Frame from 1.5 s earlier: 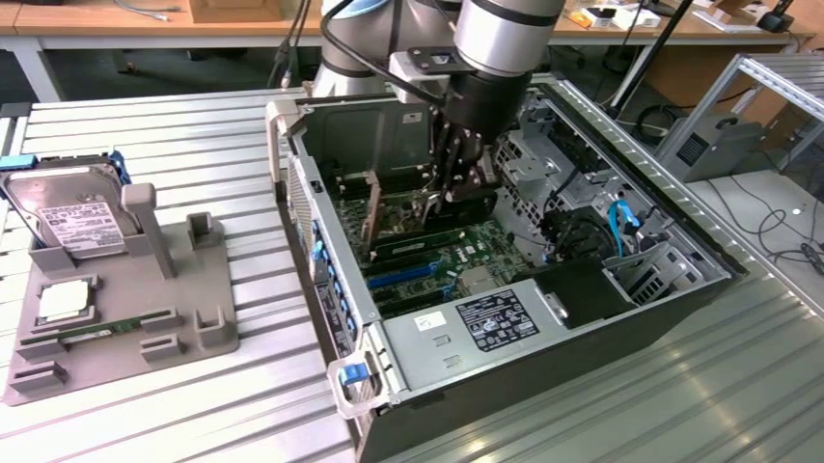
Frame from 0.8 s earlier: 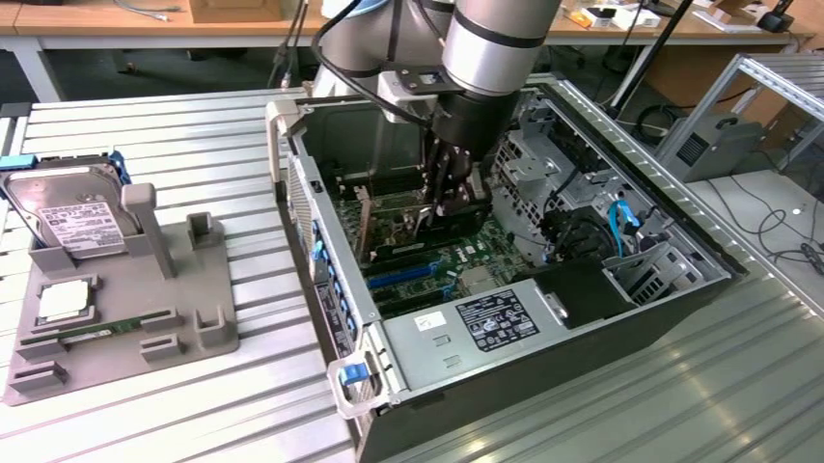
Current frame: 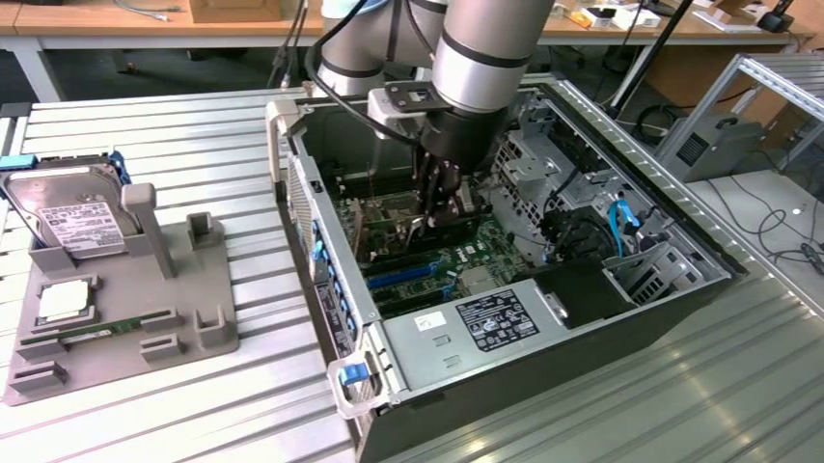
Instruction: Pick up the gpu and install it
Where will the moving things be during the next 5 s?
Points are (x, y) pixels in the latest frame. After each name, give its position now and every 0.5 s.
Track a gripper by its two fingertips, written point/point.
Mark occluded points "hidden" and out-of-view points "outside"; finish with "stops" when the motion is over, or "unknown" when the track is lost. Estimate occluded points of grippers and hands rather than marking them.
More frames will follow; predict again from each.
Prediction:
black graphics card: (416, 238) (412, 243) (409, 247) (406, 252) stops
robot gripper: (420, 237)/(416, 229) (416, 242)/(412, 234) (412, 247)/(408, 239) (408, 252)/(405, 244) stops

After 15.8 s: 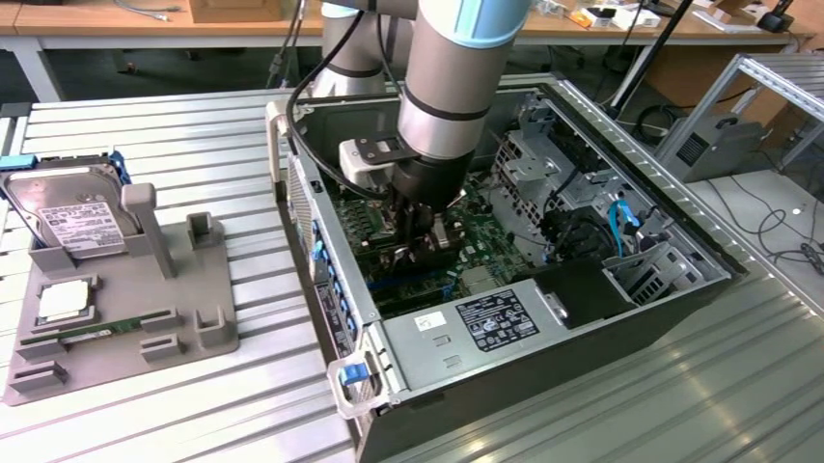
robot gripper: (406, 266)/(399, 252) (411, 252)/(402, 232) (416, 240)/(406, 220) (419, 231)/(413, 220) (430, 219)/(427, 211) (434, 206)/(430, 198) (433, 206)/(429, 198) (427, 209)/(423, 202) (412, 219)/(409, 211) (398, 228)/(395, 220) (386, 239)/(383, 231)

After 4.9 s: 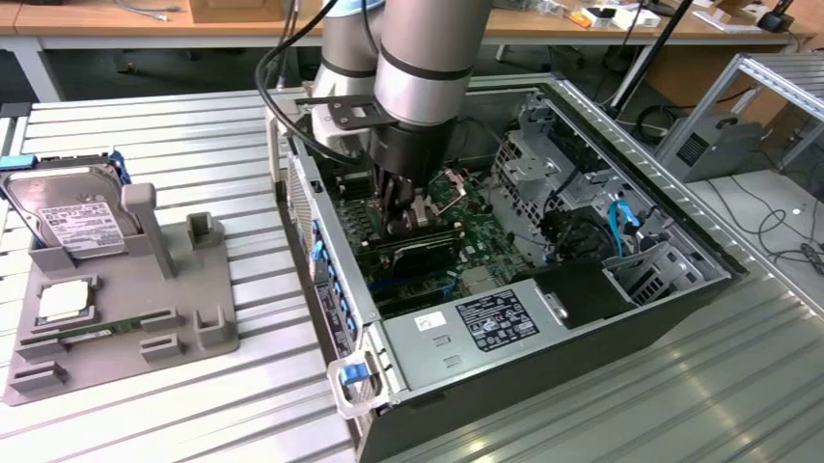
robot gripper: (386, 235)/(384, 228) (385, 247)/(382, 239) (385, 255)/(383, 247) (386, 262)/(384, 255) (392, 262)/(389, 255) (398, 262)/(395, 254) (405, 258)/(402, 251) (411, 255)/(409, 247) (418, 252)/(416, 244) (425, 248)/(422, 240) (411, 252)/(408, 244)

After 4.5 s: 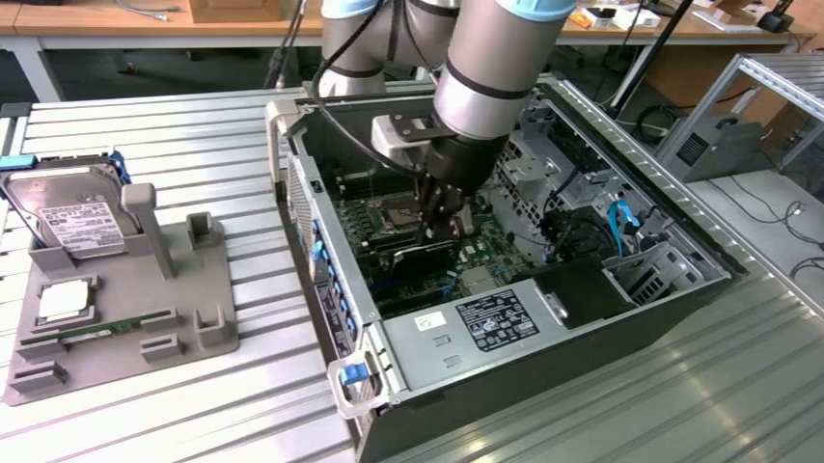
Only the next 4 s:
robot gripper: (425, 248)/(422, 240) (411, 252)/(408, 244) (396, 256)/(394, 248) (385, 259)/(382, 251) (385, 260)/(382, 253) (389, 259)/(386, 251) (398, 252)/(396, 244) (408, 246)/(406, 238) (418, 239)/(415, 231)

